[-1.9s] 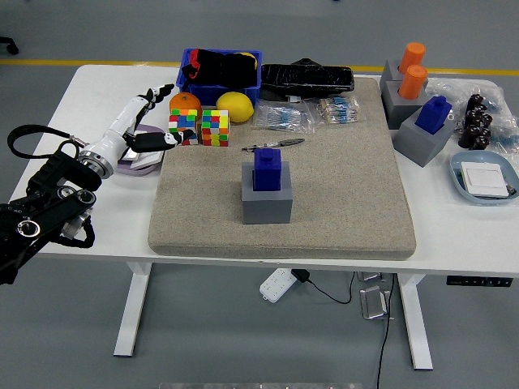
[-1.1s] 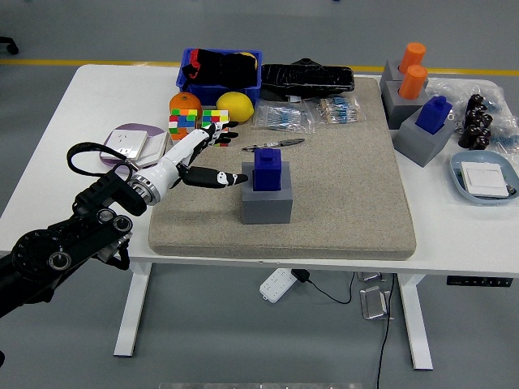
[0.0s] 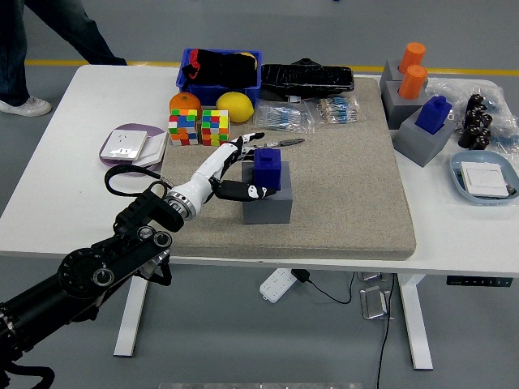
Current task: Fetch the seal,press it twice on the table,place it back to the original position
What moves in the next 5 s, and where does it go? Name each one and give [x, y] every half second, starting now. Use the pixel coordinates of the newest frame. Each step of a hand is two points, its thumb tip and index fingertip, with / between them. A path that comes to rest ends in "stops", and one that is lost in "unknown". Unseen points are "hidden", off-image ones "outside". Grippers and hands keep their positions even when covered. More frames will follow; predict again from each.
blue square seal: [267, 169] [267, 169] [268, 166] [261, 152] [230, 144] [195, 157] [184, 172] [179, 178] [207, 157] [241, 147] [265, 161]
white and black robot hand: [276, 191]/[264, 135] [274, 178]/[265, 130] [275, 171]/[266, 126] [269, 156]/[258, 113] [239, 151]/[226, 107] [204, 165]/[189, 124] [195, 177]/[177, 142] [189, 183]/[171, 148] [215, 162]/[199, 123] [248, 153]/[238, 111] [272, 169]/[267, 124]

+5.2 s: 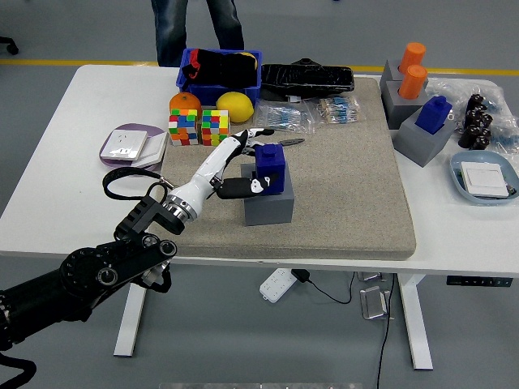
white and black robot hand: [277, 177]/[273, 131] [280, 178]/[277, 133] [269, 177]/[265, 135] [272, 182]/[269, 139] [275, 189]/[268, 137] [274, 183]/[260, 124] [249, 144]/[230, 102] [164, 104]/[136, 75] [120, 101]/[83, 68] [106, 101]/[67, 66] [108, 103]/[69, 67]

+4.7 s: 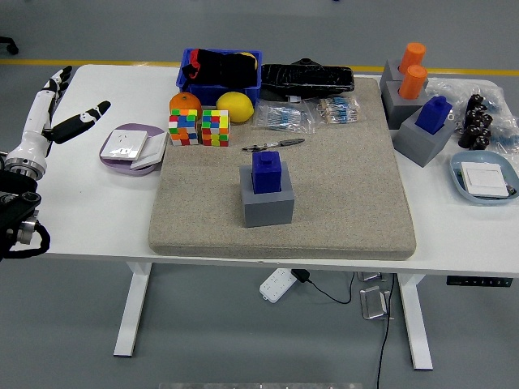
white and black robot hand: [109, 103]/[71, 67] [107, 103]/[68, 66] [108, 105]/[69, 67] [110, 105]/[72, 67] [111, 103]/[73, 65] [113, 103]/[75, 64] [113, 100]/[75, 61] [118, 106]/[81, 68] [118, 105]/[82, 67] stops

